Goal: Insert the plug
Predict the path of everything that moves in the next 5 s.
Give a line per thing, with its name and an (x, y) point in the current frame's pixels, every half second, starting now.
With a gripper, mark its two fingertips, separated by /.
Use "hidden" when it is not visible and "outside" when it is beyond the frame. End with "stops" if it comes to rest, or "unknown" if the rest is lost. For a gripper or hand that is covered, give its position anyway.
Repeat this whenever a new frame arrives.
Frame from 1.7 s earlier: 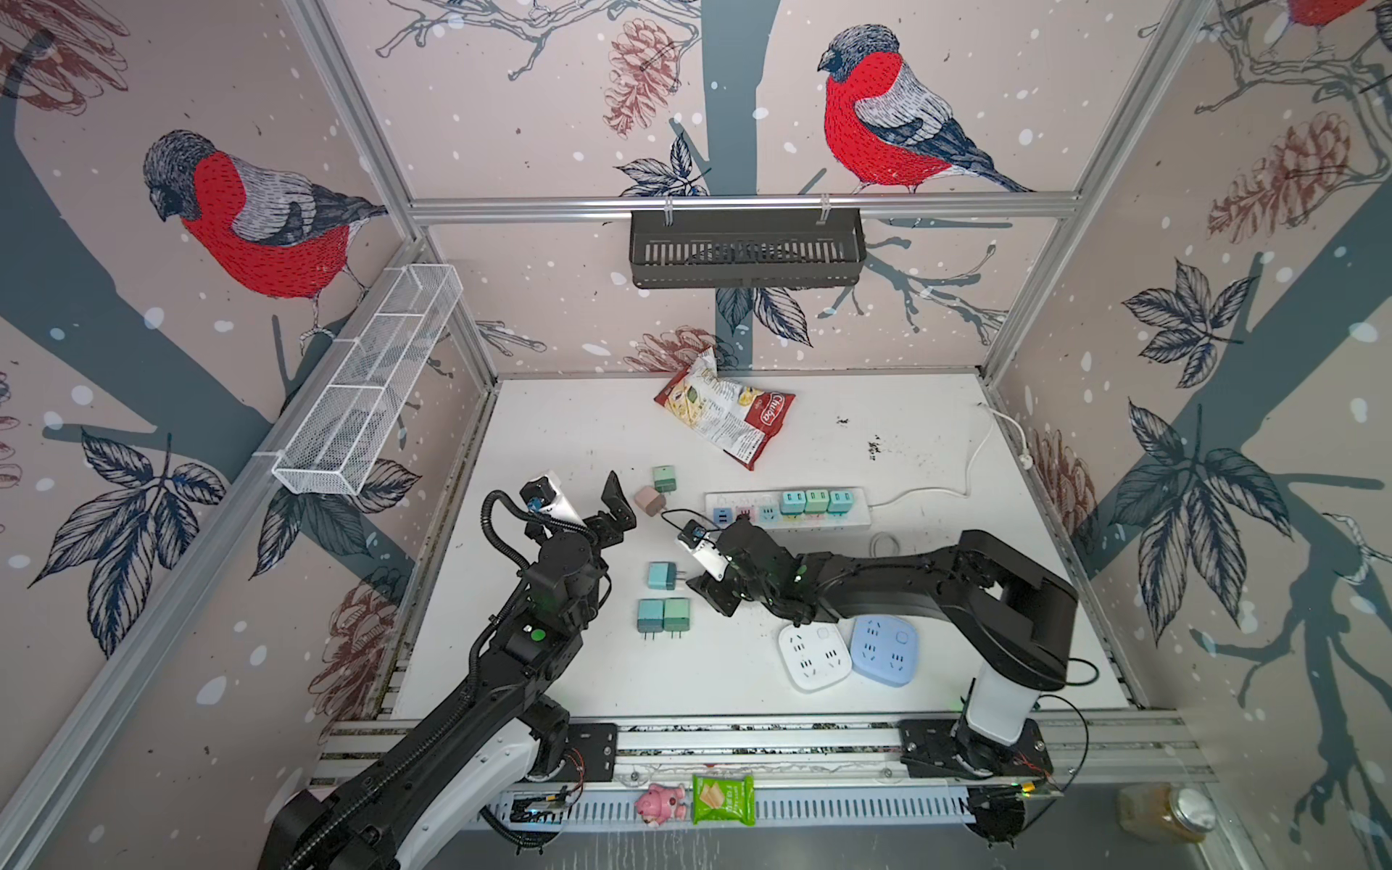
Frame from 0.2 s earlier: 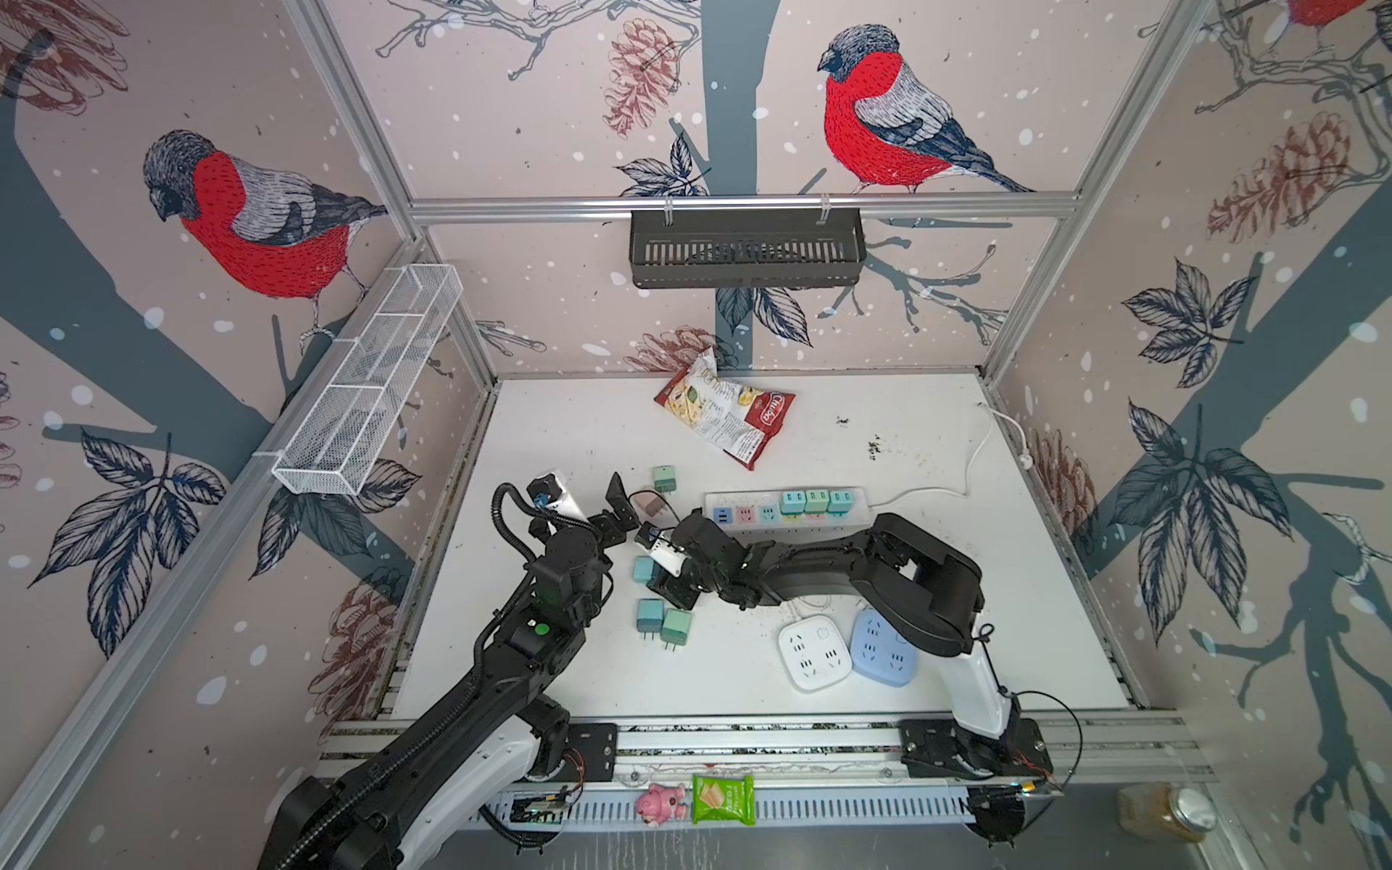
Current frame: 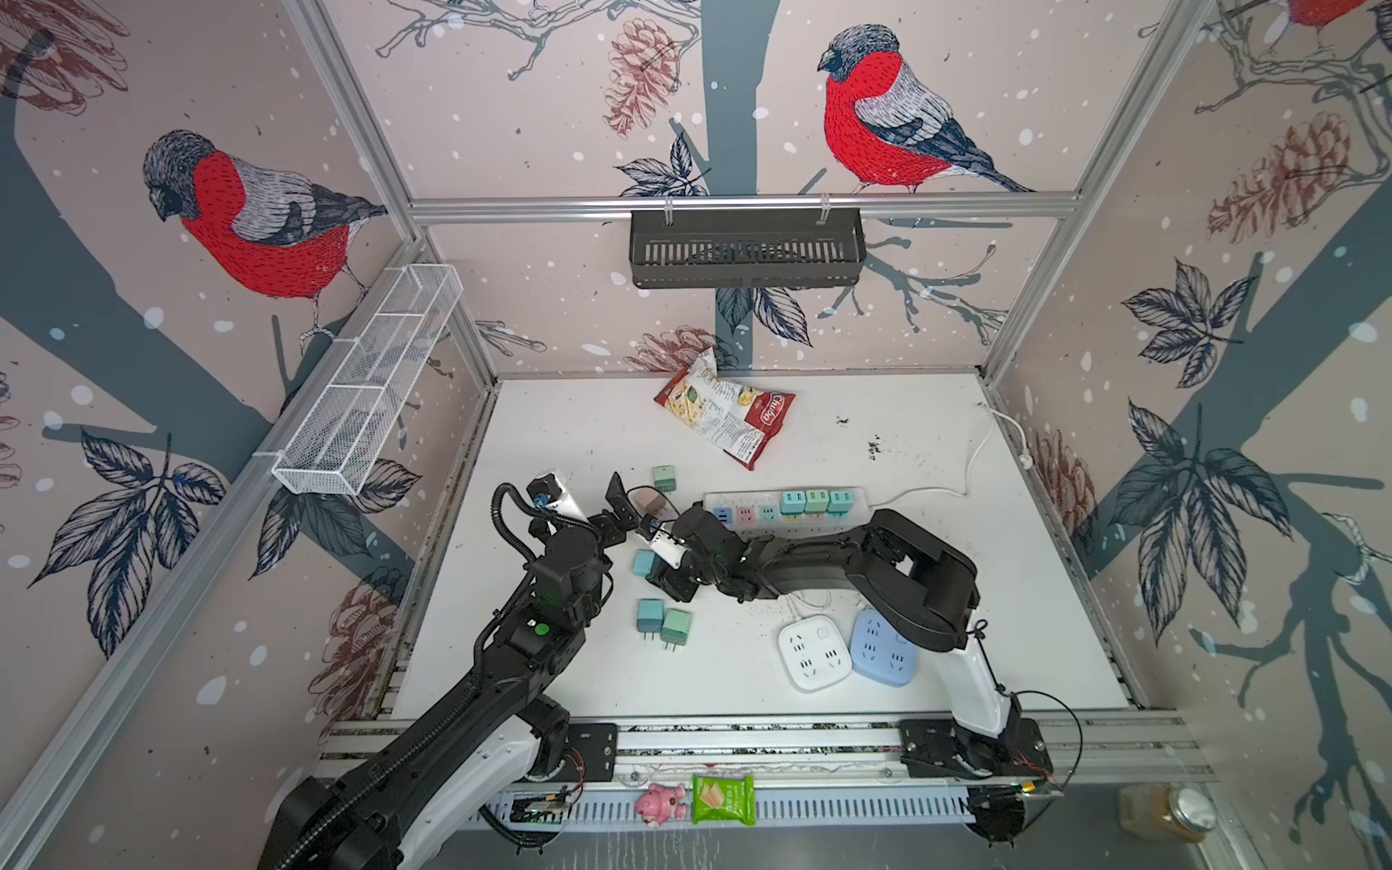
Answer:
teal plug adapter: (646, 563) (648, 562) (683, 563) (766, 553) (808, 562) (817, 566) (816, 563) (812, 558) (814, 556) (790, 547) (767, 538)
robot's left gripper: (561, 494)/(615, 475) (561, 494)/(615, 475) (565, 489)/(620, 472) (655, 475)/(693, 487) (729, 495)/(755, 525) (773, 512)/(791, 544) (810, 540)/(823, 577) (818, 551)/(826, 573) (824, 550)/(835, 580) (827, 552)/(834, 568) (791, 535)/(799, 550)
robot's right gripper: (647, 581)/(662, 556) (641, 574)/(652, 556) (678, 579)/(691, 560) (754, 562)/(771, 542) (800, 567)/(818, 547) (802, 576)/(820, 552) (800, 574)/(819, 551) (798, 573)/(815, 551) (803, 568)/(822, 546) (805, 565)/(826, 543) (796, 572)/(842, 524)

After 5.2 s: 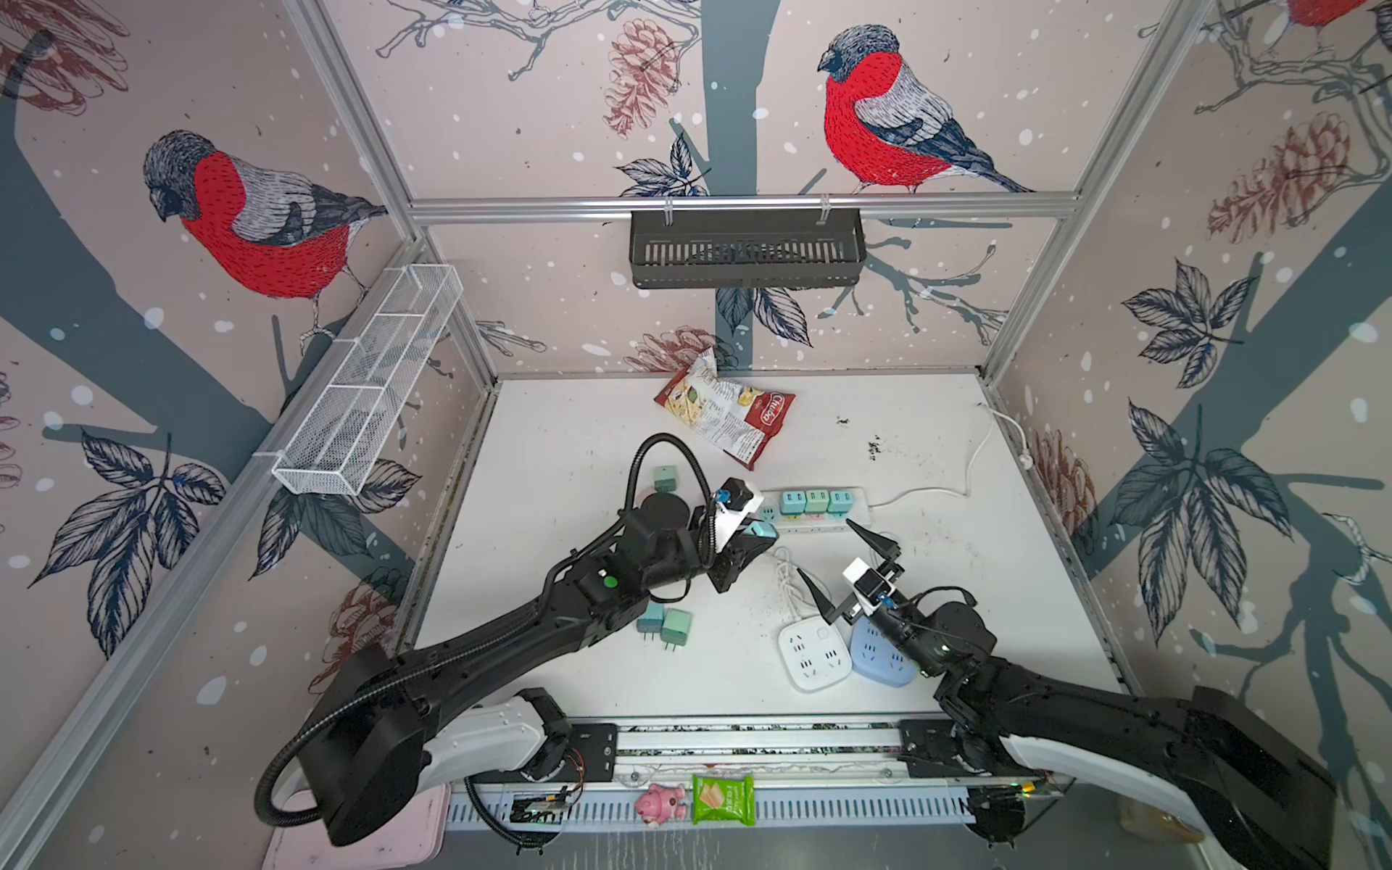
teal plug adapter: (759, 535) hidden hidden hidden (766, 506) (766, 505) hidden hidden hidden hidden hidden
robot's left gripper: (764, 526)/(774, 540) (735, 529)/(745, 546) (760, 457)/(769, 473) (740, 474)/(744, 490) (743, 492)/(745, 509) (764, 484)/(767, 499) (771, 493)/(774, 507) (774, 498)/(776, 512) stops
robot's right gripper: (800, 568)/(846, 522) (854, 525)/(913, 497) (878, 509)/(933, 492) (856, 519)/(907, 504) stops

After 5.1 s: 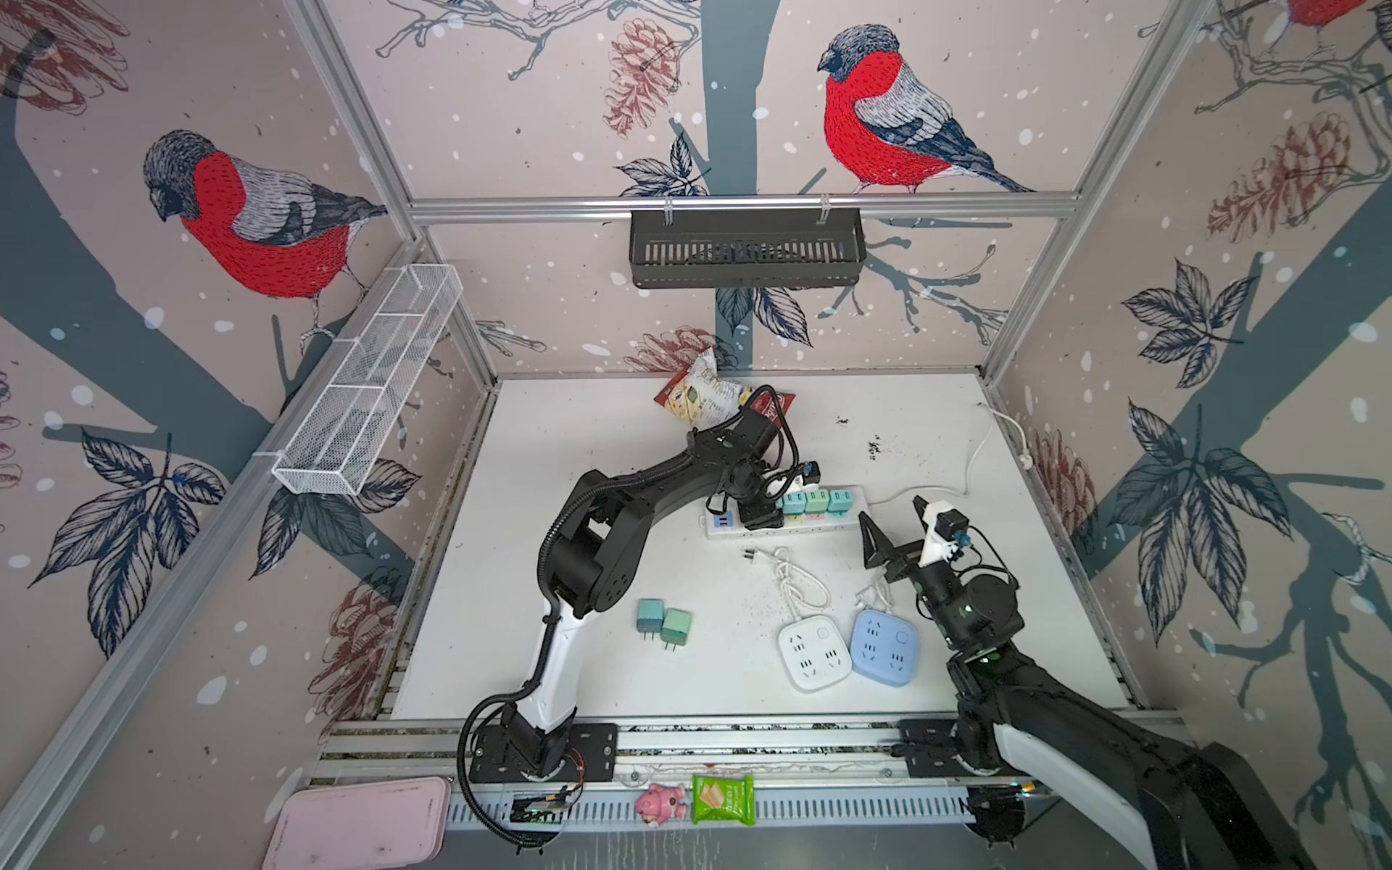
robot's left gripper: (774, 495)/(781, 525) (757, 452)/(780, 504) (620, 449)/(677, 451) (544, 488)/(593, 452) (543, 499)/(597, 473) (536, 505)/(589, 477) (541, 498)/(594, 470) (547, 497)/(600, 471) stops
robot's right gripper: (862, 514)/(914, 499) (860, 508)/(911, 495) (849, 480)/(894, 479) (868, 477)/(909, 490) (768, 535)/(811, 529) (710, 609)/(761, 598) (656, 633)/(708, 618) (656, 642)/(706, 625) (669, 630)/(716, 616) (678, 628)/(723, 615) (683, 622)/(706, 615)

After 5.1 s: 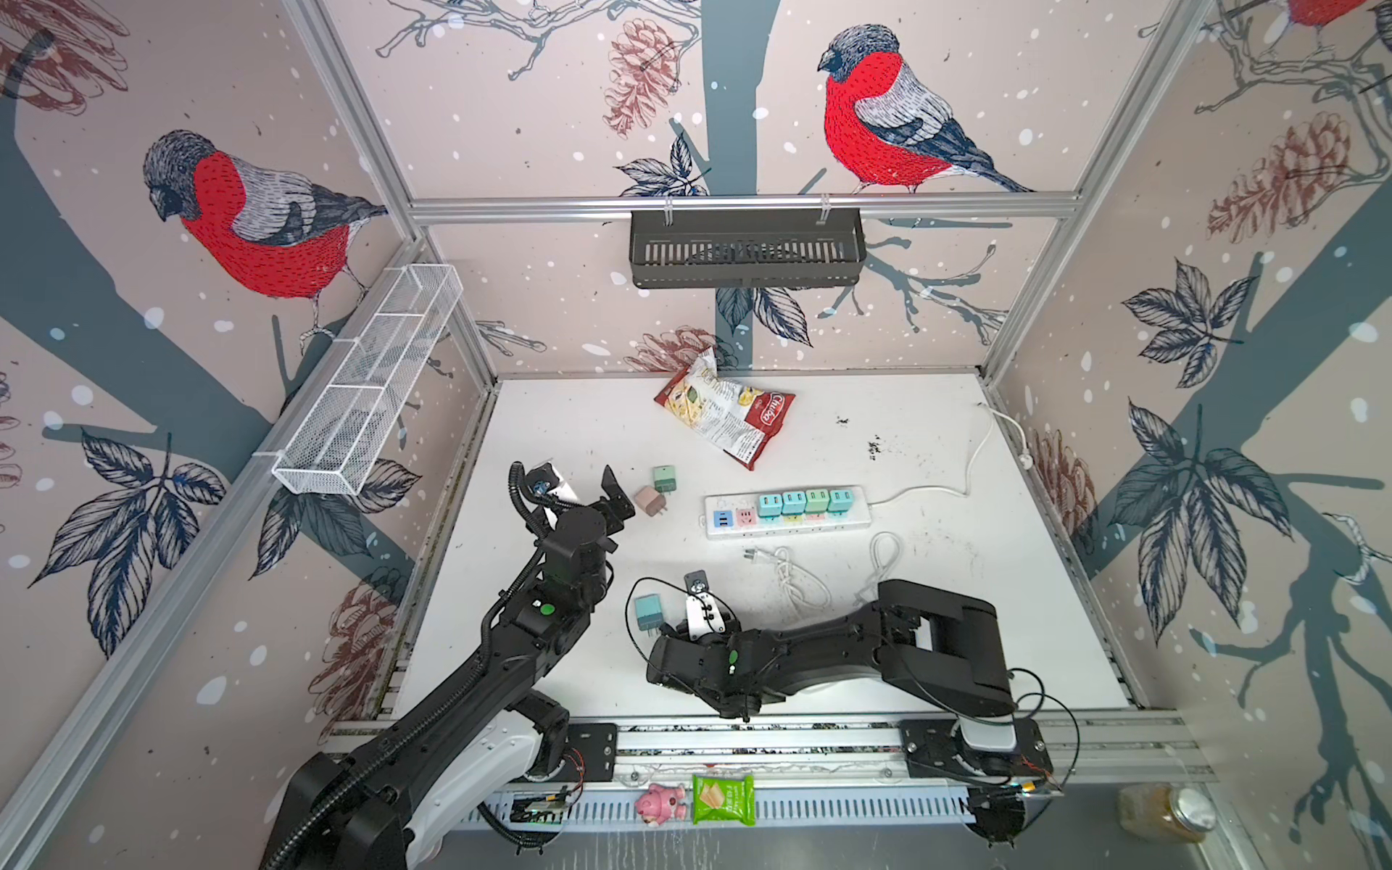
green plug adapter: (683, 620) hidden (857, 478) (846, 515) (839, 543) (825, 564) (821, 564) (819, 559) (818, 555) (816, 555) hidden
robot's left gripper: (554, 493)/(607, 469) (572, 480)/(625, 462) (606, 475)/(654, 475) (681, 474)/(720, 494) (706, 485)/(737, 512) (742, 507)/(766, 546) (779, 516)/(794, 546) (797, 527)/(814, 564) (809, 531)/(826, 570) (818, 540)/(833, 573) (828, 544)/(839, 570)
robot's right gripper: (684, 624)/(708, 618) (713, 606)/(739, 599) (812, 498)/(837, 496) (829, 526)/(852, 517) (819, 545)/(840, 527) (809, 573)/(827, 549) (807, 569)/(826, 545) stops

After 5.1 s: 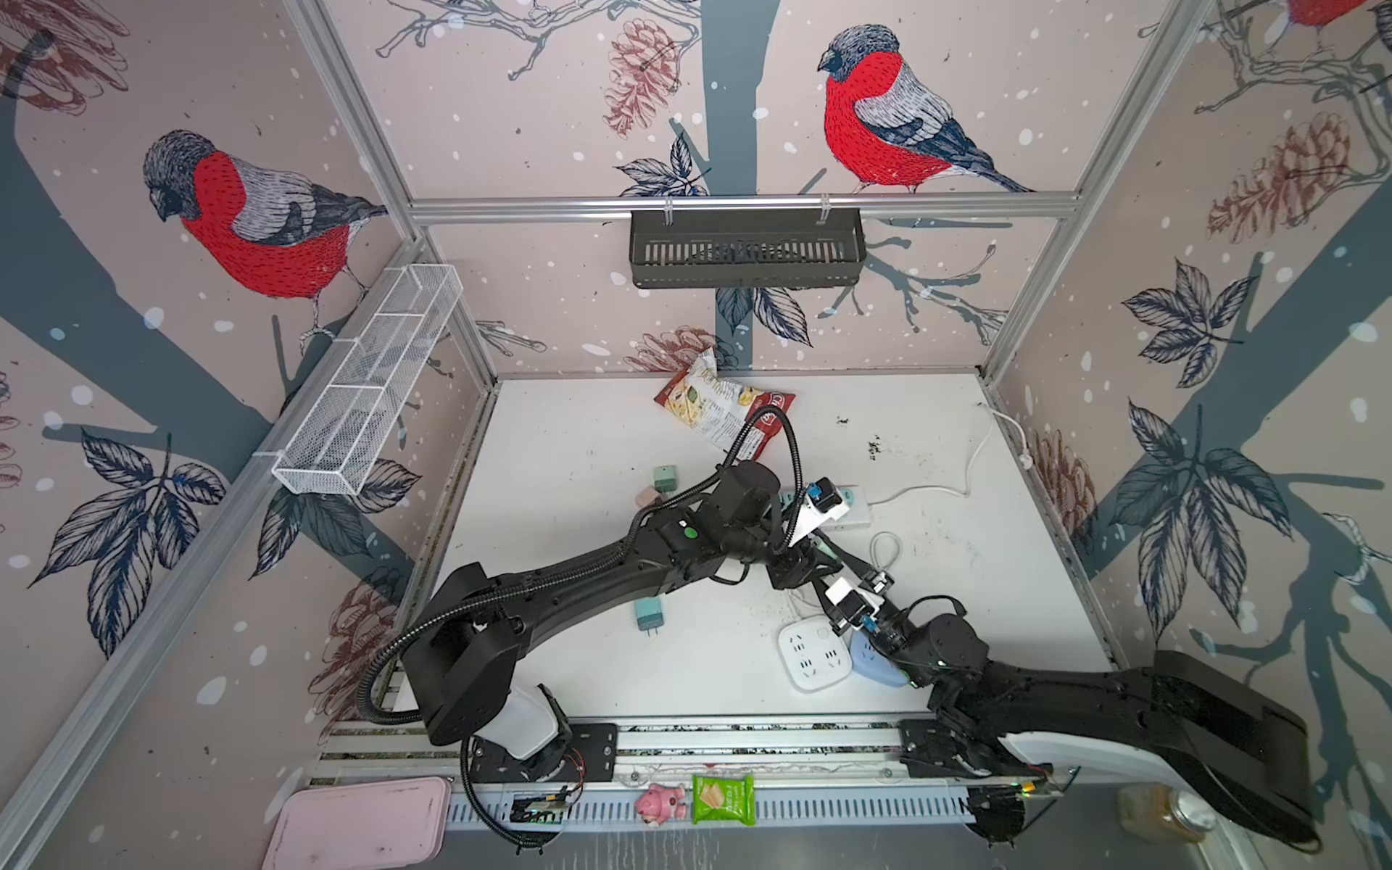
robot's left gripper: (828, 543)/(840, 570) (829, 540)/(841, 567) (835, 544)/(843, 560) (787, 537)/(797, 554) (738, 528)/(749, 544) (721, 516)/(731, 530) (729, 484)/(738, 499) (745, 485)/(751, 500) (749, 492)/(753, 507) stops
robot's right gripper: (804, 560)/(824, 540) (807, 557)/(829, 537) (811, 554)/(833, 534) (799, 572)/(850, 523) (796, 582)/(841, 530) (806, 573)/(849, 519) (867, 534)/(926, 499) (870, 527)/(929, 495) (881, 499)/(937, 490) (868, 506)/(921, 496) (868, 507)/(920, 497)

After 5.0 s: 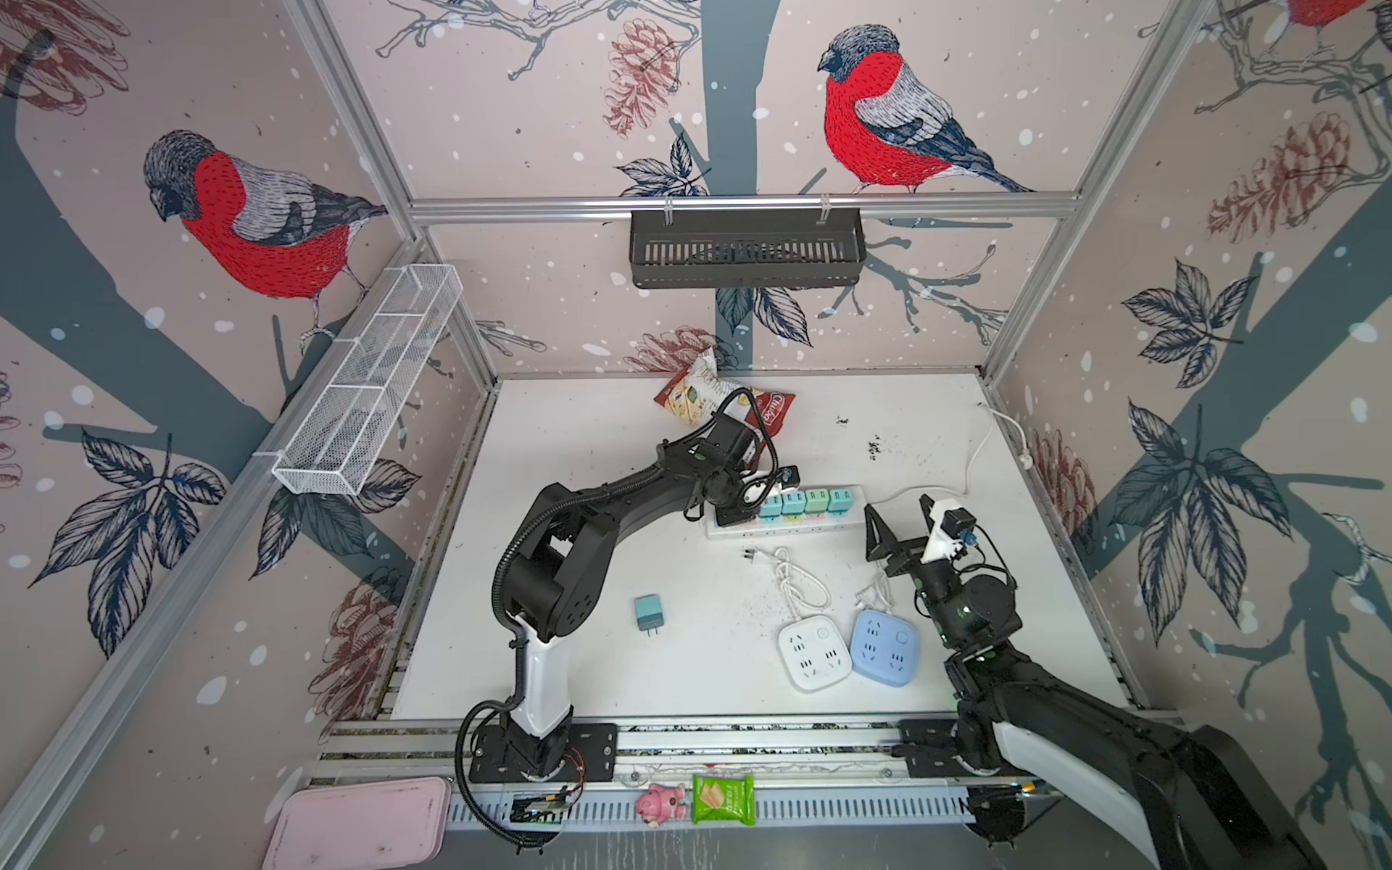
robot's left gripper: (754, 498)/(757, 512) (754, 499)/(757, 513) (753, 505)/(755, 519) (753, 506)/(755, 520) (743, 470)/(757, 519) (654, 497)/(703, 526) (592, 493)/(650, 487) (581, 503)/(636, 493) (606, 496)/(660, 494) stops
robot's right gripper: (868, 507)/(920, 497) (868, 507)/(920, 497) (868, 507)/(920, 497) (868, 507)/(920, 497) (896, 494)/(948, 496) (920, 483)/(966, 500) (850, 530)/(888, 533) (822, 572)/(864, 571) (802, 597)/(844, 590) (796, 635)/(841, 623) (775, 649)/(818, 636)

